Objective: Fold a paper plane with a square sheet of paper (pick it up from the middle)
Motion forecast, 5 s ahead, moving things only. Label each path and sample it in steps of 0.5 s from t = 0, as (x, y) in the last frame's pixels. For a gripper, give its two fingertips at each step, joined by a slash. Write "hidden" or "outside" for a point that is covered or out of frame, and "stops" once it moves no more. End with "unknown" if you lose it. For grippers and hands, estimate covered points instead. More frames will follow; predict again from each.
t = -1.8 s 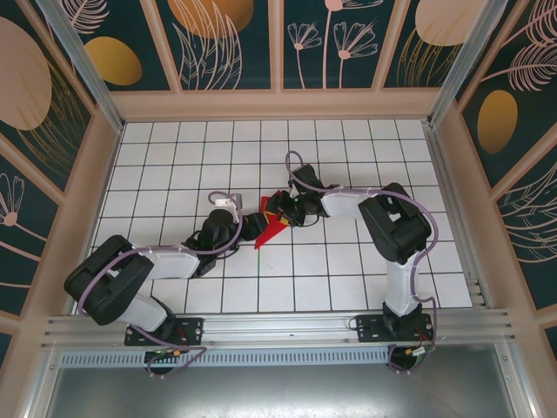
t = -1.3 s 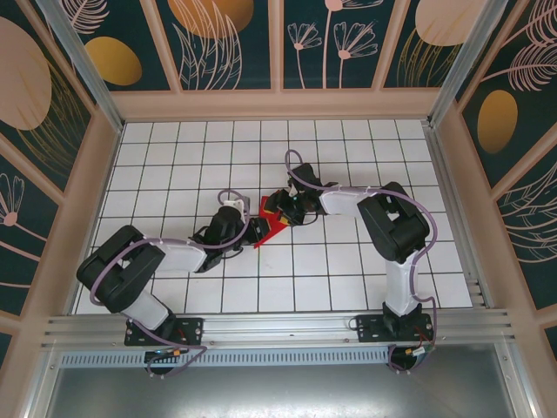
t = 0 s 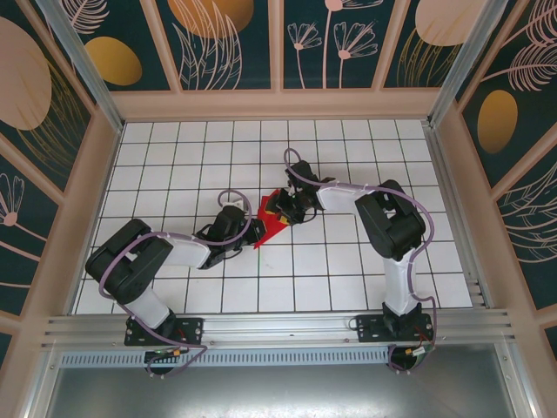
robot's right gripper: (270, 215)/(280, 222) (270, 216)/(280, 222) (271, 217)/(280, 223) (273, 219)/(280, 223) (274, 219)/(280, 223) (275, 214)/(283, 219) (271, 213)/(271, 213) (265, 218)/(265, 218) (271, 217)/(271, 217) (273, 221)/(274, 221) (273, 221)/(273, 221)

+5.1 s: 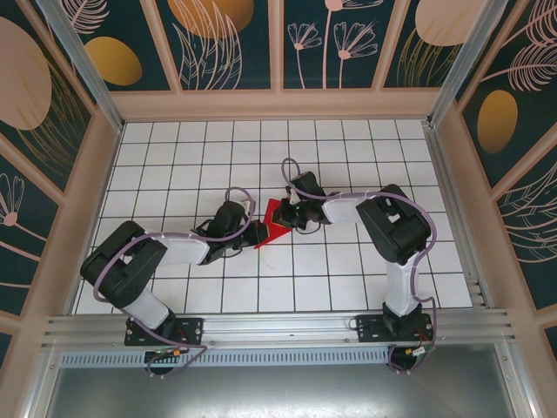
robot's right gripper: (273, 221)/(273, 221) (273, 221)/(273, 221) (267, 226)/(267, 226) (283, 210)/(283, 210) (291, 201)/(291, 201) (272, 221)/(272, 221) (301, 194)/(301, 194) (274, 210)/(274, 210) (272, 219)/(272, 219) stops

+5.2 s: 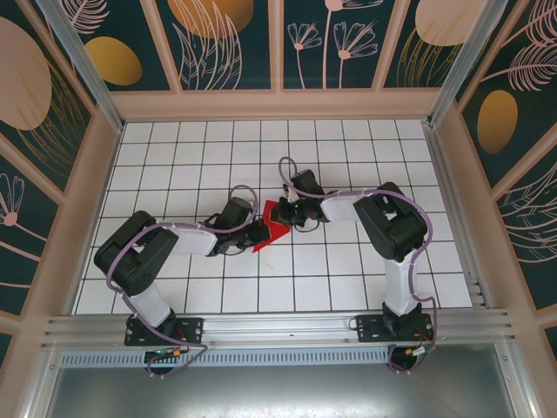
robot's left gripper: (268, 235)/(269, 235) (264, 239)/(265, 239) (261, 243)/(262, 243) (256, 250)/(257, 250) (255, 245)/(255, 245) (262, 237)/(262, 237) (261, 239)/(262, 239) (261, 239)/(262, 239) (261, 240)/(262, 240) (261, 239)/(262, 239) (244, 215)/(268, 209)
robot's right gripper: (272, 220)/(272, 220) (272, 220)/(272, 220) (272, 220)/(272, 220) (272, 220)/(272, 220) (272, 220)/(272, 220) (272, 219)/(272, 219) (273, 219)/(273, 219) (267, 224)/(267, 224) (273, 220)/(273, 220) (298, 193)/(302, 195) (284, 201)/(299, 213)

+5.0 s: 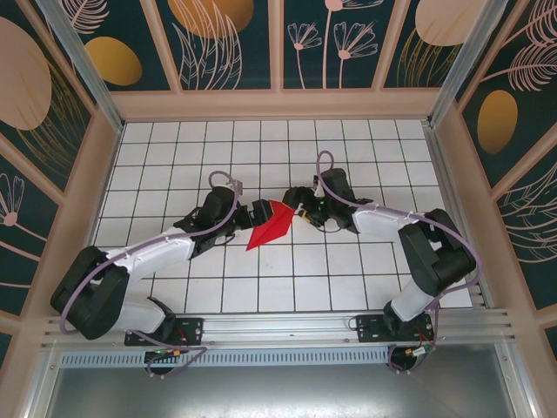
red folded paper: (272, 223) (271, 223) (271, 223) (270, 222) (270, 217) (275, 180) (268, 183) (260, 186) (243, 181) (225, 186) (240, 209)
robot's left gripper: (244, 215)/(268, 208) (224, 204)/(248, 195) (221, 206)/(245, 197) (218, 206)/(242, 196) (224, 212)/(244, 199) (237, 204)/(251, 193) (249, 197)/(256, 188) (253, 195)/(255, 192) (236, 186)/(236, 186) (212, 196)/(213, 196) (239, 197)/(259, 194)
robot's right gripper: (284, 201)/(299, 213) (273, 204)/(287, 217) (268, 204)/(280, 216) (263, 208)/(271, 215) (265, 216)/(265, 216) (271, 179)/(271, 179) (264, 181)/(265, 181) (260, 186)/(261, 187) (281, 174)/(291, 182) (300, 176)/(318, 185) (305, 190)/(321, 200)

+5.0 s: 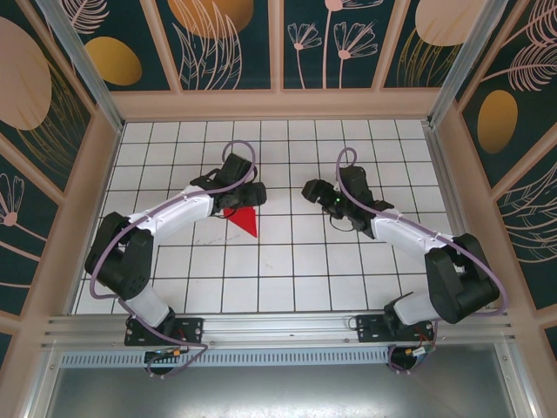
red folded paper: (240, 209) (241, 209) (242, 209) (249, 214) (259, 221) stops
robot's left gripper: (238, 197)/(259, 195) (209, 200)/(234, 188) (191, 214)/(213, 197) (193, 214)/(215, 197) (206, 221)/(226, 205) (212, 227)/(230, 209) (228, 233)/(244, 218) (239, 231)/(249, 219) (246, 234)/(253, 225) (251, 232)/(257, 224) (255, 228)/(258, 224)
robot's right gripper: (306, 190)/(321, 201) (256, 206)/(268, 209) (236, 212)/(245, 214) (246, 224)/(256, 223) (263, 217)/(272, 217) (264, 221)/(272, 223) (267, 223)/(275, 225) stops

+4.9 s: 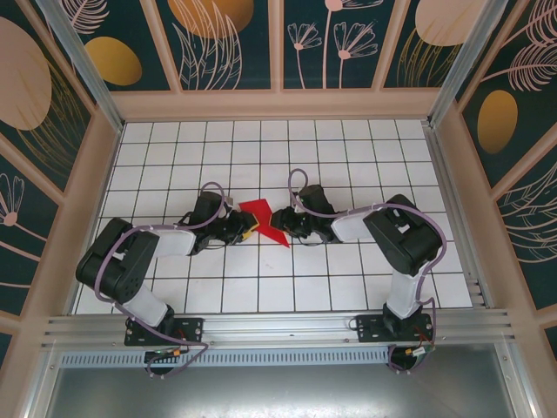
robot's left gripper: (254, 229)/(258, 223) (257, 227)/(257, 226) (257, 227)/(257, 226) (257, 227)/(257, 227) (257, 226)/(257, 226) (247, 213)/(252, 205) (227, 210)/(235, 199) (238, 222)/(245, 215) (249, 224)/(254, 219) (256, 227)/(259, 223) (257, 228)/(260, 225)
robot's right gripper: (270, 223)/(277, 226) (271, 212)/(282, 212) (270, 231)/(283, 220) (266, 241)/(276, 228) (265, 234)/(270, 227) (265, 233)/(266, 231) stops

